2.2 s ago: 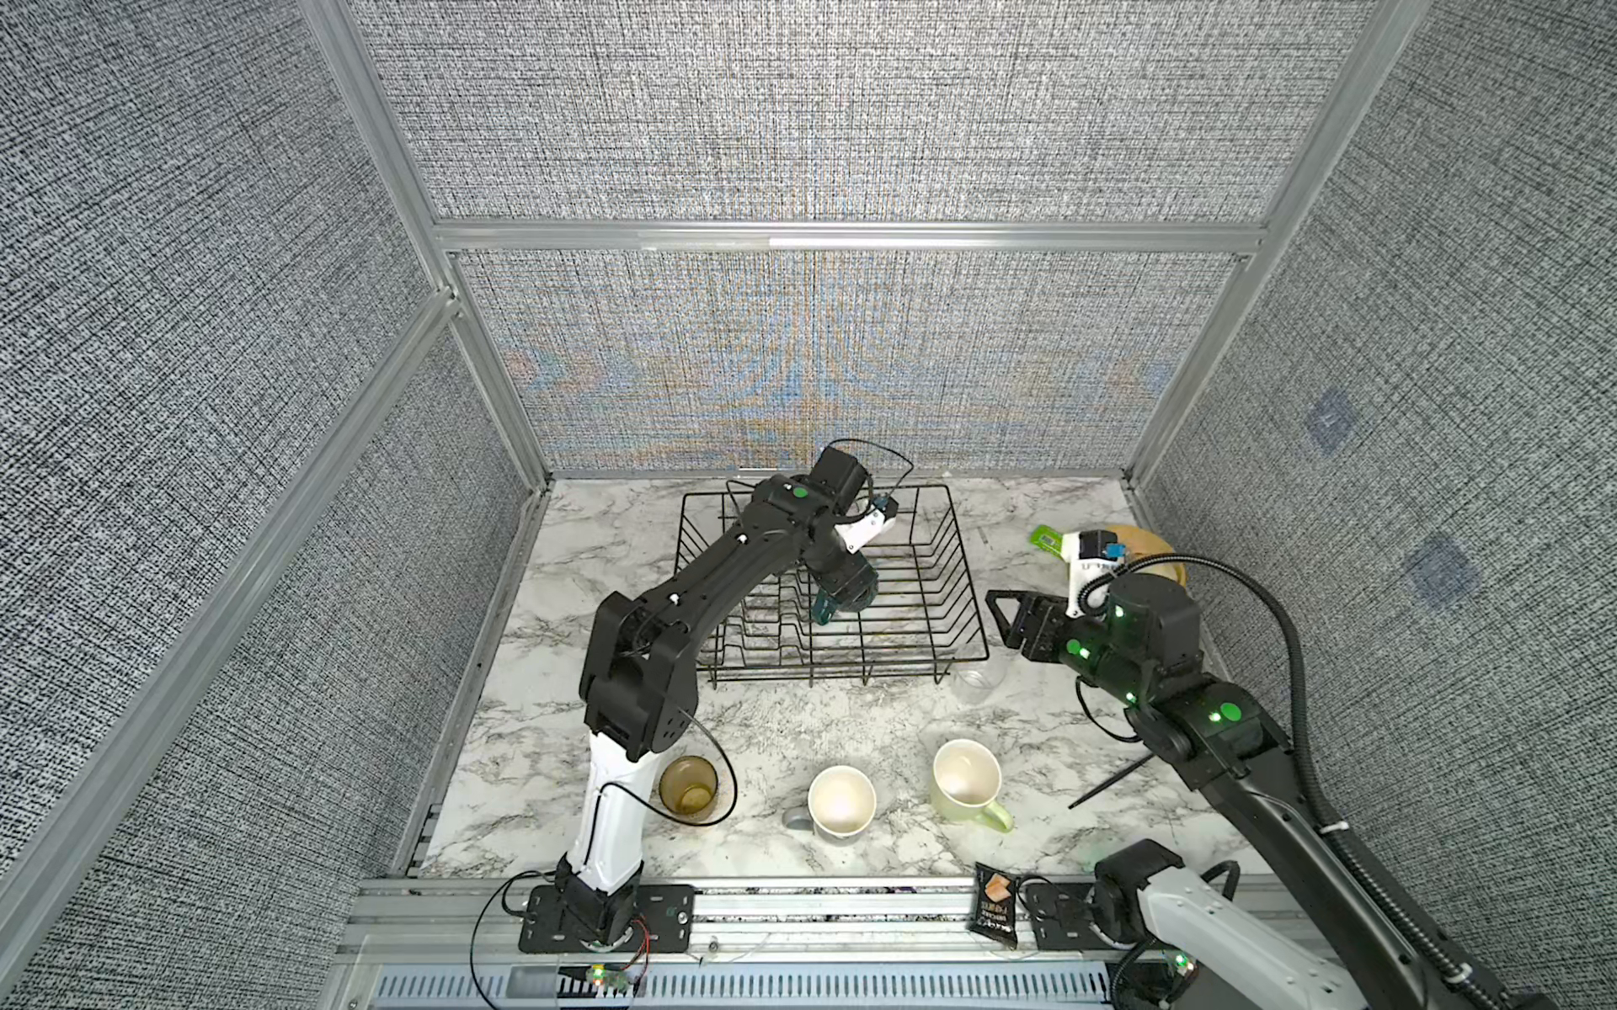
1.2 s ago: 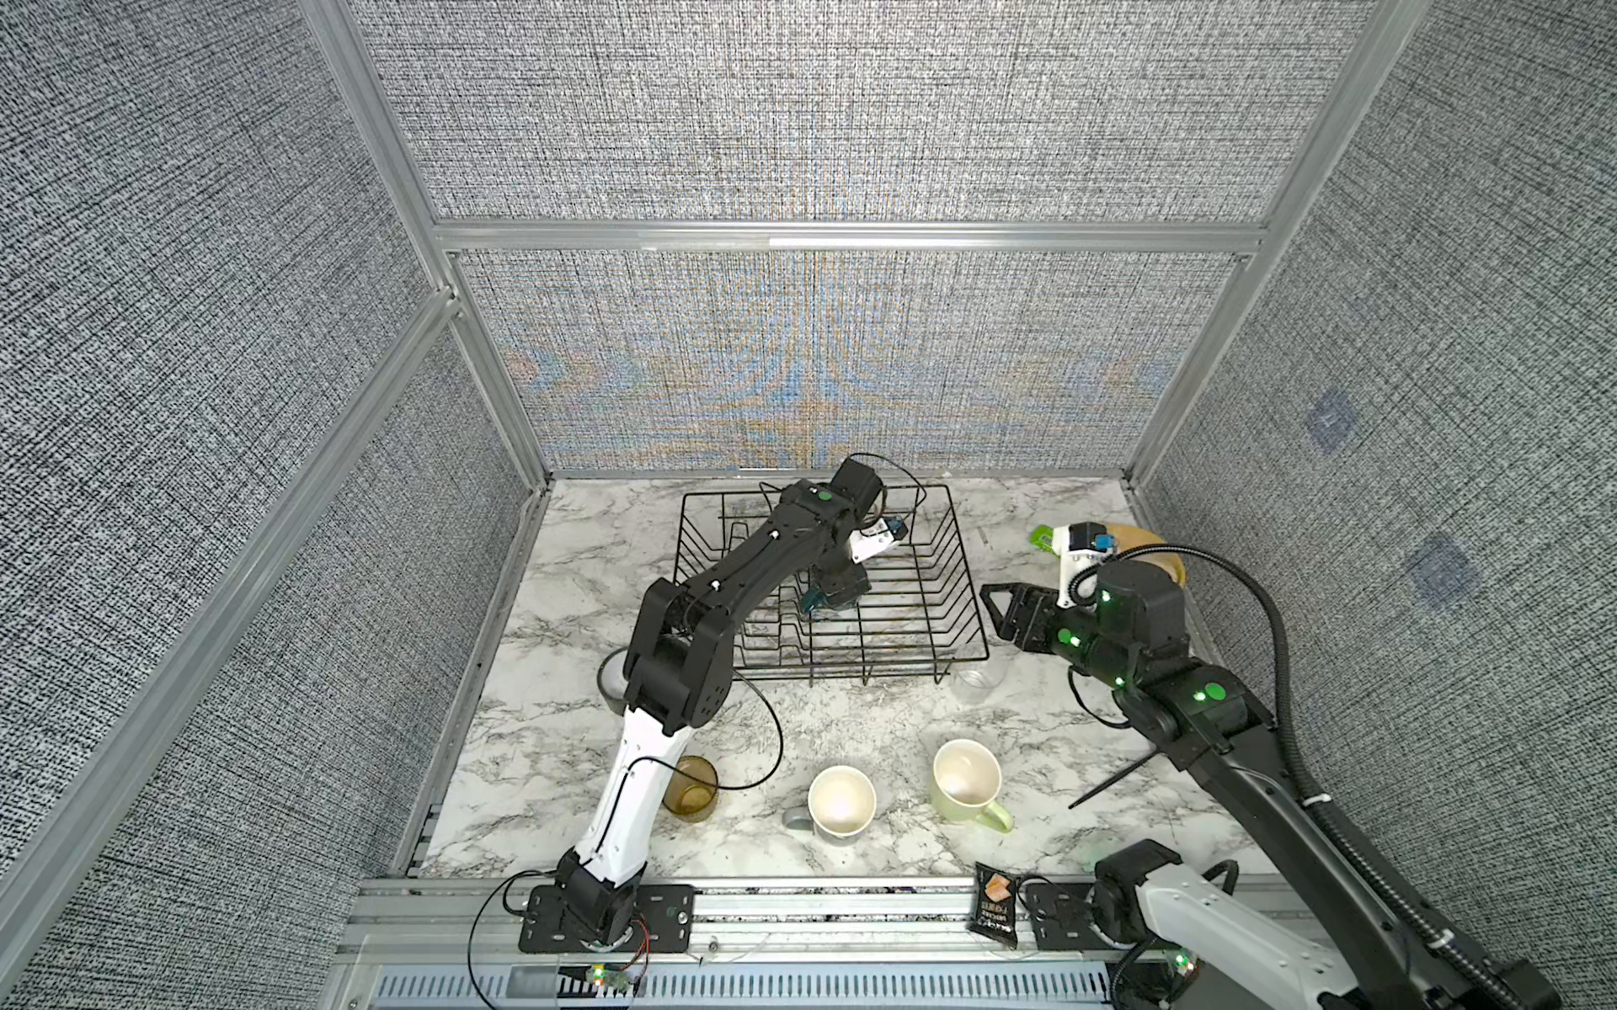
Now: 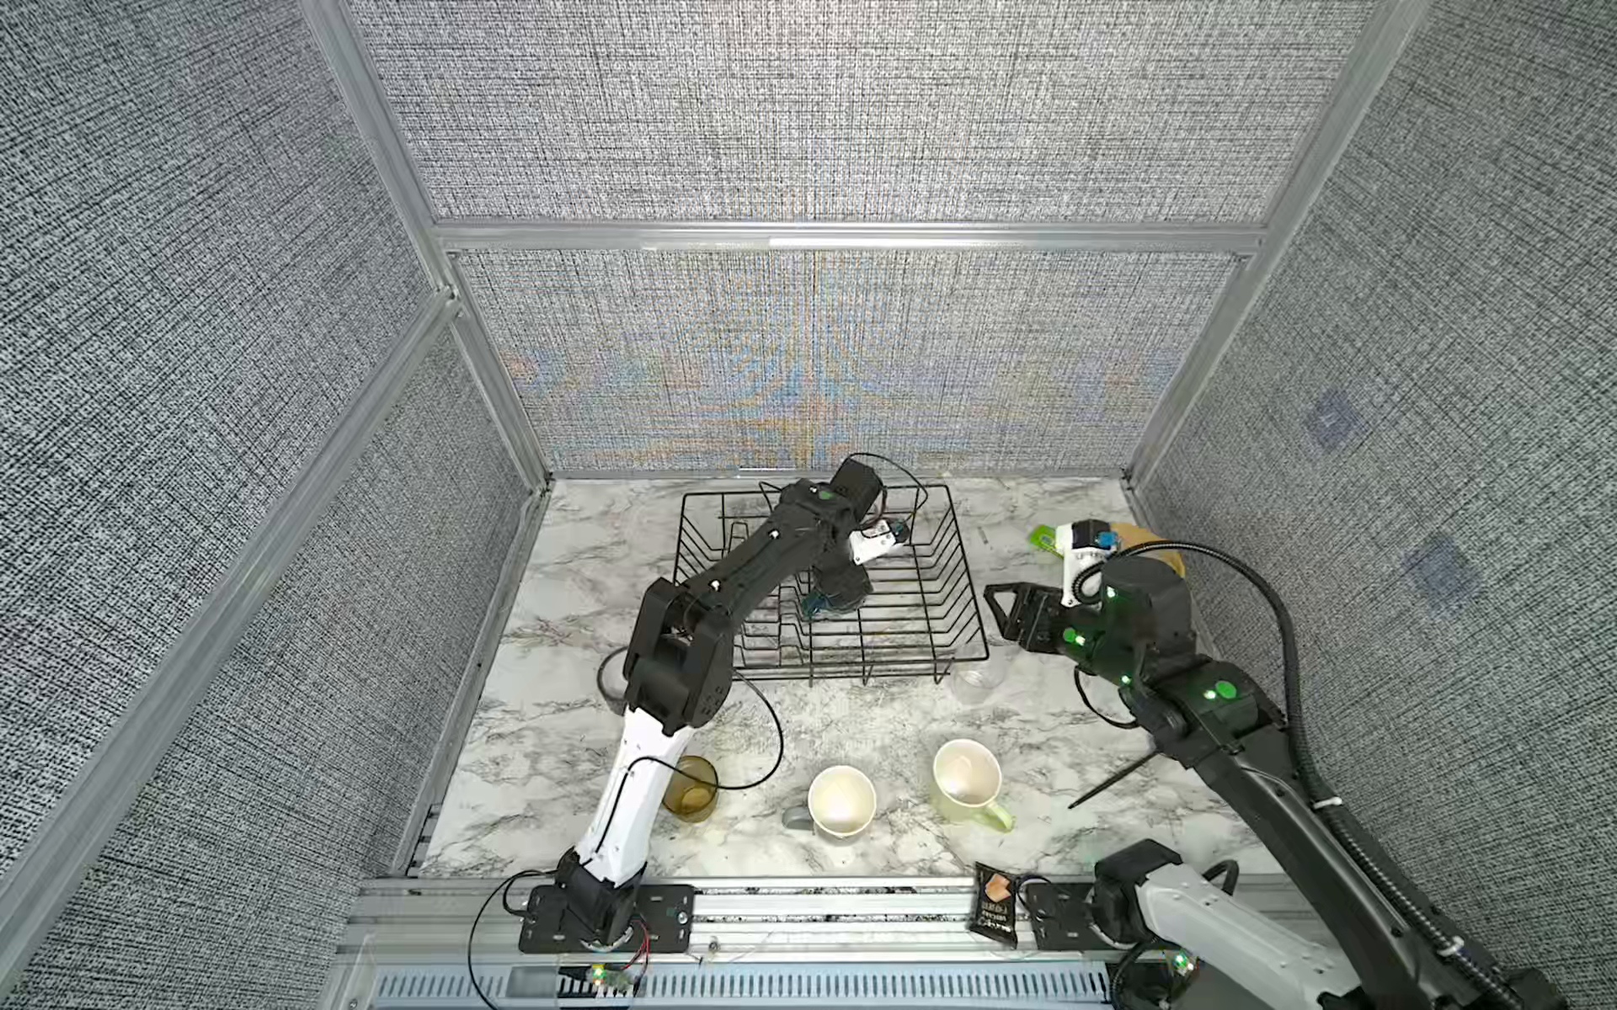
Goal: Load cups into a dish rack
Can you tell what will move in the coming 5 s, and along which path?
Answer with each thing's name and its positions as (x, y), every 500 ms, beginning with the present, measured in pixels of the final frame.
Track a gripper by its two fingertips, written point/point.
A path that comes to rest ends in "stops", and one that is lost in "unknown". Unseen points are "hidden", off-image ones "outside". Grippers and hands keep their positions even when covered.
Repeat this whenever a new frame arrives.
robot's left gripper: (832, 558)/(852, 598) (831, 553)/(853, 597) (830, 546)/(851, 594) (828, 548)/(849, 595) (806, 561)/(838, 608) (810, 570)/(838, 601) (816, 558)/(840, 584) (807, 548)/(831, 570) (794, 550)/(821, 571) (764, 565)/(796, 580) (749, 573)/(785, 582)
robot's right gripper: (986, 590)/(1026, 596) (987, 594)/(1028, 600) (981, 595)/(1021, 601) (977, 596)/(1016, 603) (989, 572)/(1032, 572) (993, 577)/(1036, 575) (981, 582)/(1022, 582) (906, 590)/(939, 585) (846, 571)/(888, 551) (827, 563)/(868, 537) (821, 556)/(851, 541)

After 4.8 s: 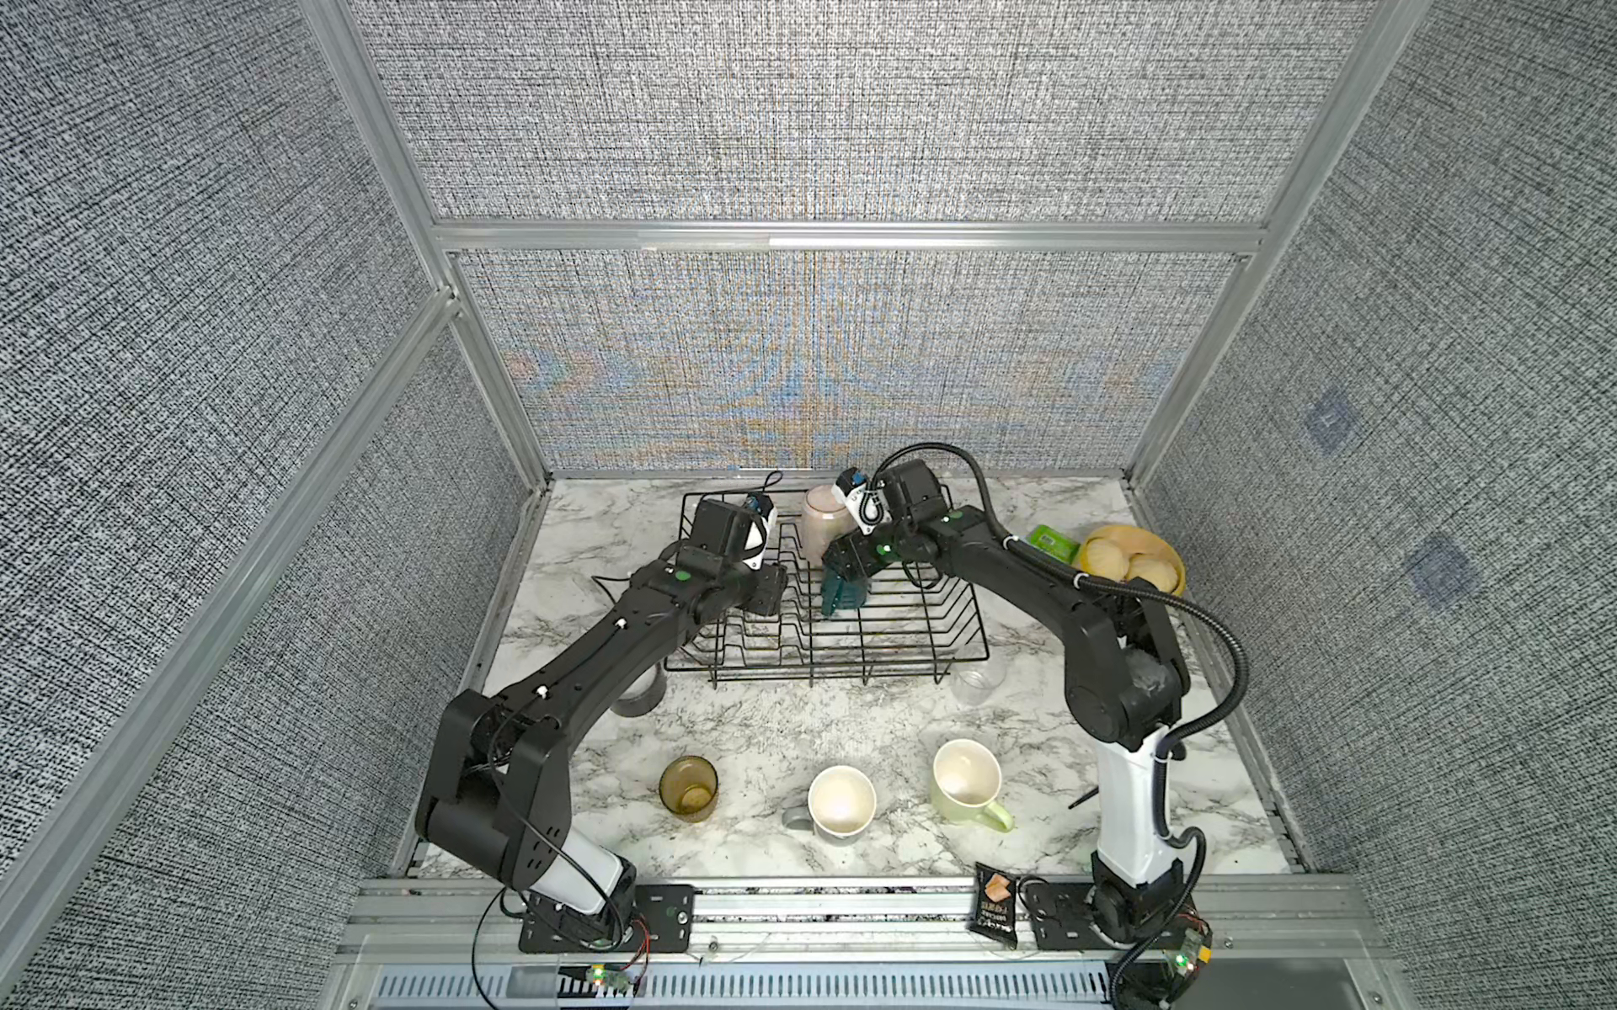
robot's left gripper: (749, 572)/(785, 582) (748, 577)/(784, 586) (746, 583)/(782, 592) (739, 592)/(777, 601) (729, 605)/(771, 608) (726, 697)/(766, 692) (800, 747)/(830, 759) (822, 779)/(851, 809) (827, 762)/(856, 792) (817, 751)/(851, 782) (828, 778)/(838, 786)
robot's right gripper: (823, 560)/(858, 541) (833, 554)/(867, 546) (819, 555)/(855, 552) (821, 560)/(869, 555) (832, 554)/(891, 538) (865, 630)/(913, 583) (920, 667)/(972, 622) (976, 622)/(1045, 605) stops

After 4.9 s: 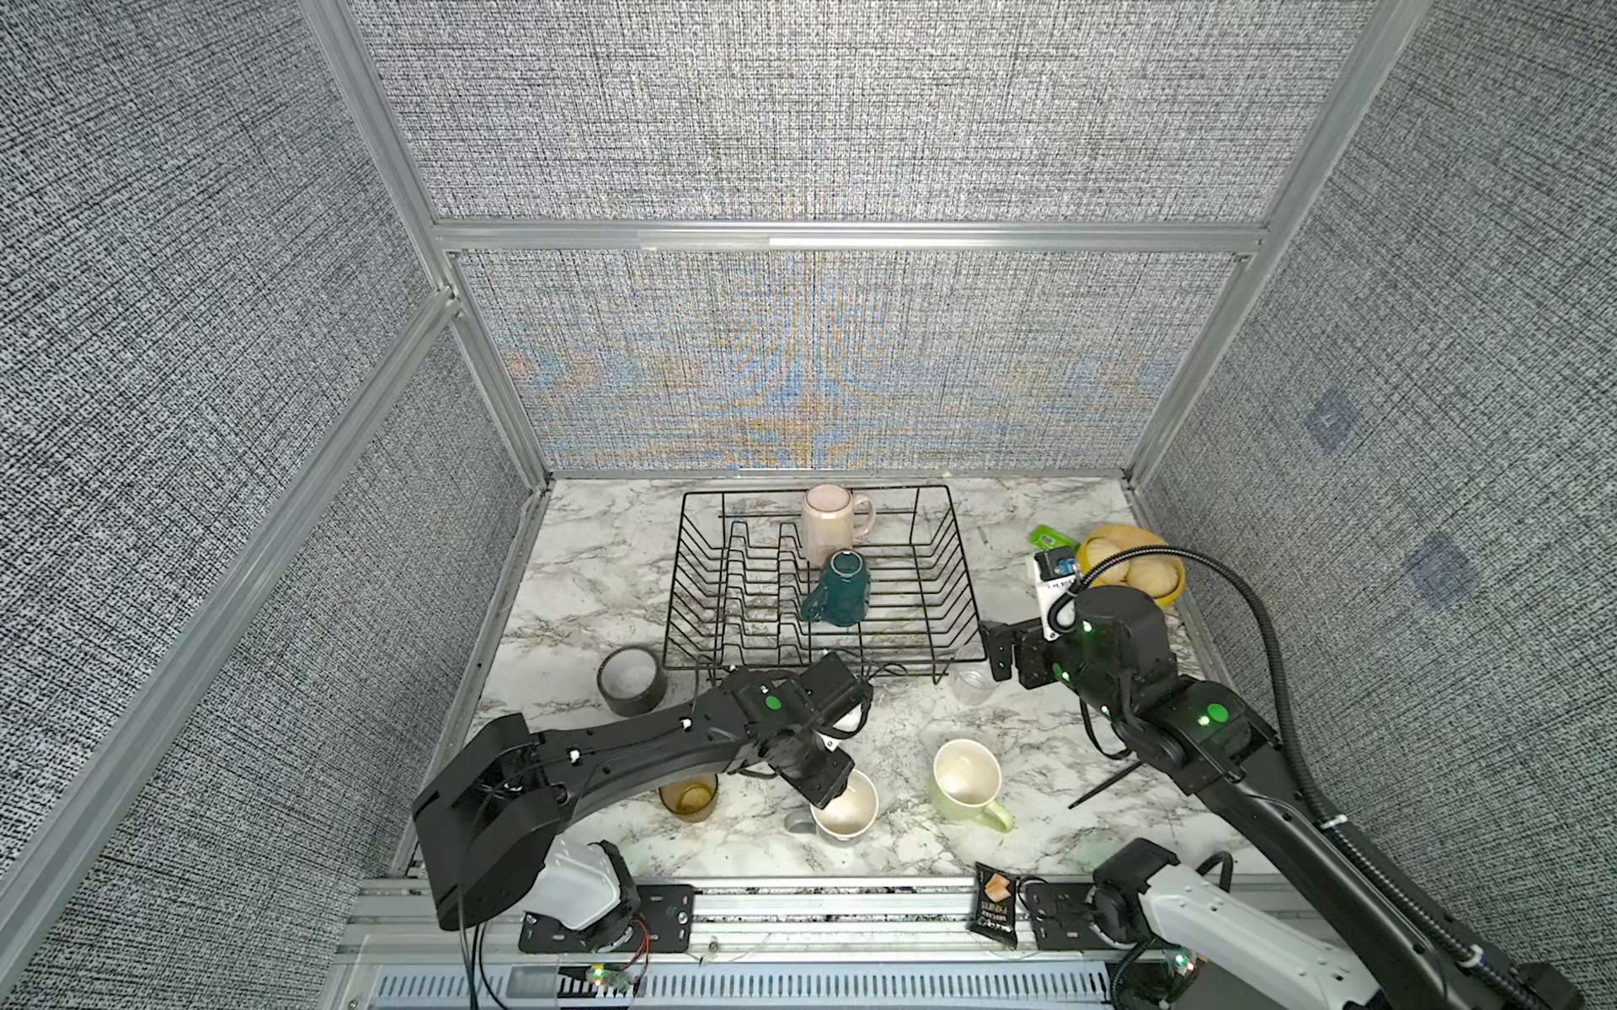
grey mug with cream interior: (841, 805) (857, 747) (881, 627) (910, 600) (910, 594) (907, 587) (896, 588) (898, 593) (867, 609) (833, 618) (833, 630)
robot's left gripper: (817, 771)/(841, 791) (837, 731)/(841, 734) (863, 613)/(866, 613) (896, 593)/(897, 594) (904, 590)/(905, 591) (902, 585)/(903, 585) (903, 585)/(904, 586) (862, 587)/(871, 590) (732, 584)/(769, 577) (678, 614)/(722, 602) (665, 626)/(710, 613)
robot's right gripper: (981, 624)/(1050, 606) (965, 629)/(1029, 613) (937, 617)/(971, 613) (923, 610)/(928, 605) (908, 597)/(907, 588) (887, 596)/(895, 580) (878, 587)/(884, 571) (882, 602)/(889, 580) (858, 630)/(872, 592) (832, 639)/(839, 596) (838, 657)/(840, 614)

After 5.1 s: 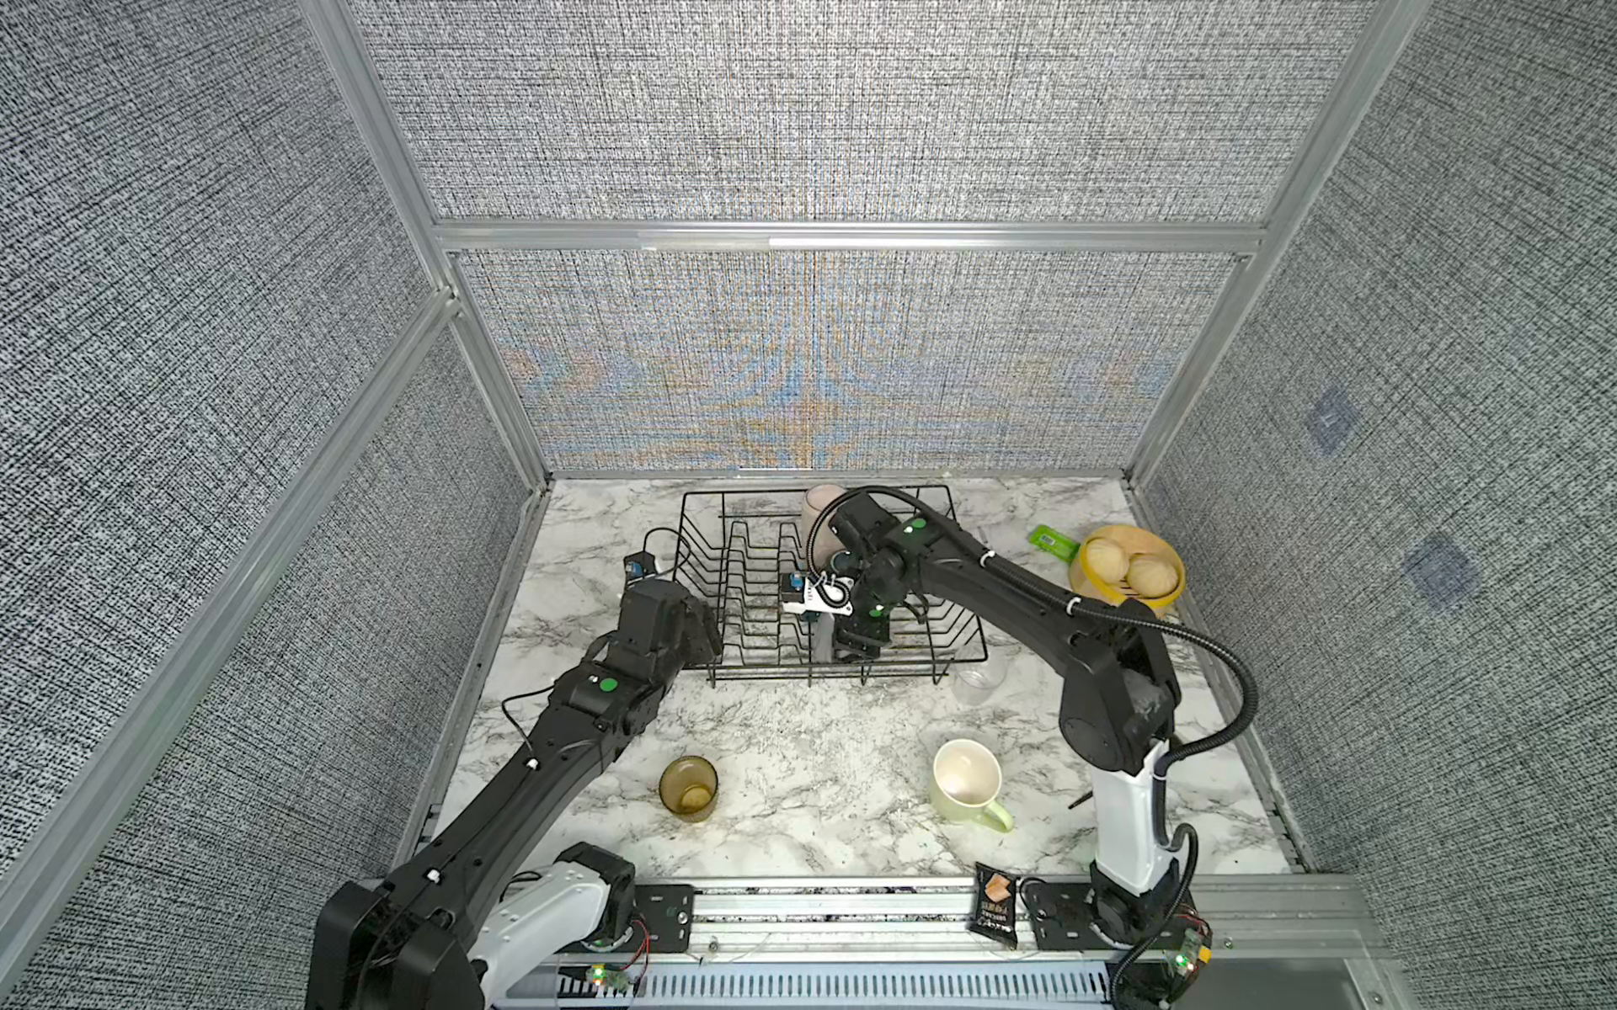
robot's left gripper: (664, 626)/(709, 613) (662, 632)/(708, 618) (651, 665)/(700, 648) (638, 694)/(694, 671) (639, 722)/(692, 693) (642, 758)/(688, 727) (645, 764)/(688, 734) (651, 775)/(683, 754) (656, 771)/(689, 749) (648, 786)/(678, 768) (662, 795)/(676, 787)

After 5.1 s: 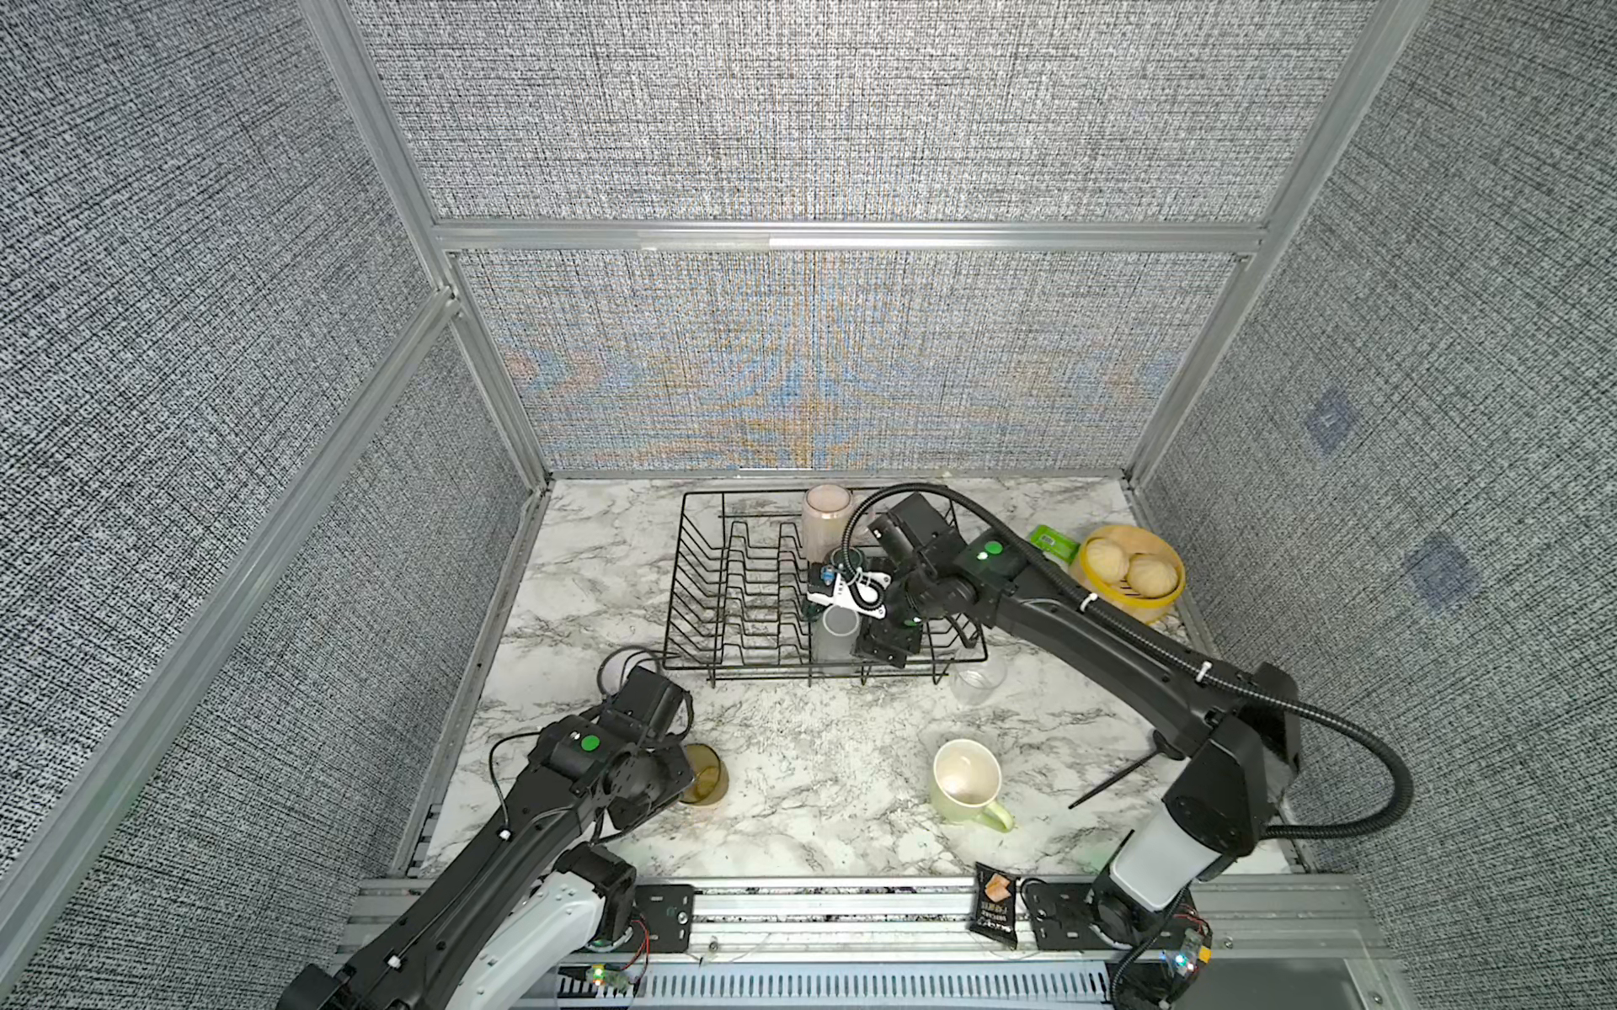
amber glass: (700, 773) (731, 733) (796, 643) (846, 584) (866, 574) (873, 571) (882, 566) (896, 558) (909, 542) stops
robot's left gripper: (671, 792)/(675, 790) (704, 750)/(706, 748) (763, 656)/(765, 656) (821, 587)/(822, 586) (842, 581)/(843, 580) (849, 582)/(850, 581) (854, 576)/(859, 573) (818, 590)/(833, 582) (730, 613)/(771, 602) (668, 630)/(723, 613) (652, 635)/(711, 619)
robot's right gripper: (855, 652)/(865, 595) (864, 623)/(893, 565) (885, 617)/(930, 593) (879, 579)/(886, 600) (894, 549)/(885, 574) (874, 555)/(866, 578) (868, 549)/(860, 570) (888, 531)/(894, 547) (895, 532)/(926, 536) stops

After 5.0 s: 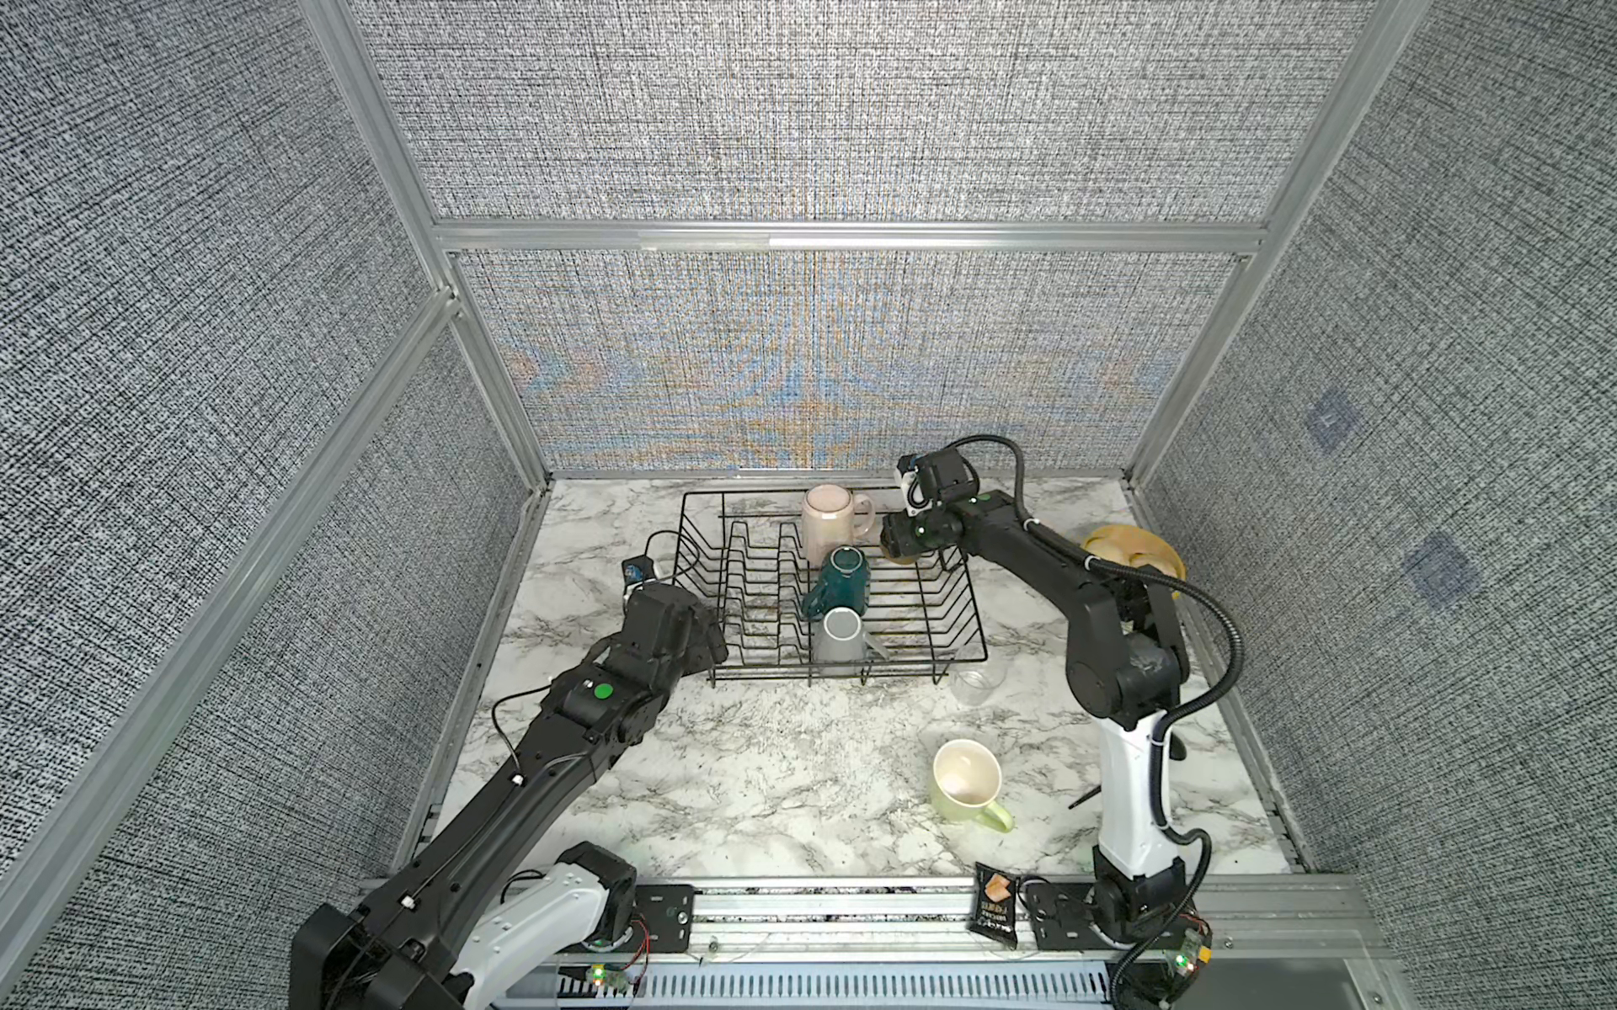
clear glass: (980, 674) (980, 674) (980, 674) (980, 674) (980, 674) (980, 674) (980, 674) (1008, 667) (1003, 609) (949, 557) (940, 553)
robot's left gripper: (652, 636)/(711, 619) (648, 643)/(714, 622) (643, 647)/(707, 623) (684, 631)/(745, 617) (792, 633)/(844, 659) (780, 621)/(837, 646) (772, 628)/(830, 648) (774, 601)/(835, 621) (809, 577)/(866, 590) (869, 571)/(910, 564) (900, 561)/(923, 548)
robot's right gripper: (885, 537)/(920, 530) (884, 548)/(918, 538) (884, 549)/(925, 535) (909, 525)/(958, 514) (1002, 584)/(1076, 585) (1003, 662)/(1043, 674) (999, 677)/(1026, 685) (1039, 672)/(1041, 673) (1034, 603)/(1036, 604) (965, 564)/(965, 565) (946, 569)/(946, 570)

